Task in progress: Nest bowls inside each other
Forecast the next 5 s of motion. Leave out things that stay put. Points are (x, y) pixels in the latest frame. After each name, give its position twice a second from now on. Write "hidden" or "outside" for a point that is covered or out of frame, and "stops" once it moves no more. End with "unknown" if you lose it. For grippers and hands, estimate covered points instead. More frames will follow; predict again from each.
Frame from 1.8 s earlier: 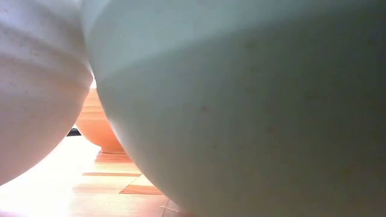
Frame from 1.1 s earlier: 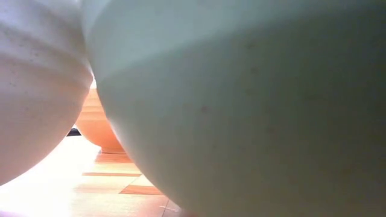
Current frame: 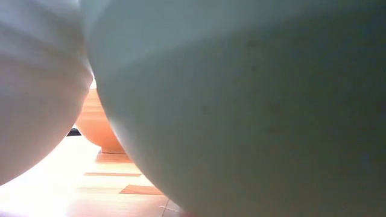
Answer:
orange bowl: (116, 118) (116, 118) (116, 118) (116, 118) (114, 118) (110, 117) stops

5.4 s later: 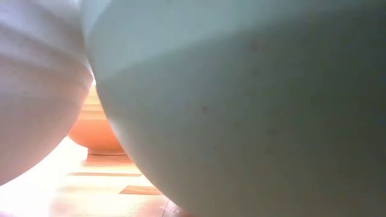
orange bowl: (109, 117) (109, 117) (109, 117) (109, 117) (49, 108) (5, 101) stops
pale green bowl: (247, 96) (247, 96) (247, 96) (247, 96) (227, 98) (212, 99) (213, 99) stops

